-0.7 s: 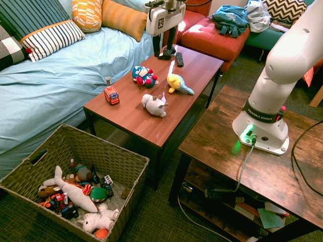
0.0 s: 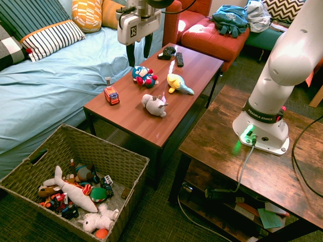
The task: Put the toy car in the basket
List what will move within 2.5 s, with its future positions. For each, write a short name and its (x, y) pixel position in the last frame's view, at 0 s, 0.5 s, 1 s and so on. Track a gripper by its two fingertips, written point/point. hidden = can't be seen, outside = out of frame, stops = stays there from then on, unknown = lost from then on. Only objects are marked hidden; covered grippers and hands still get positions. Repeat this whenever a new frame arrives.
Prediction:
red toy fire truck: (112, 94) (112, 94) (112, 94) (111, 93) (110, 88) (97, 103)
robot gripper: (132, 67)/(146, 58) (116, 84)/(130, 78) (106, 100)/(120, 93) (105, 99)/(116, 92) (105, 94)/(114, 87) (92, 111)/(100, 101)

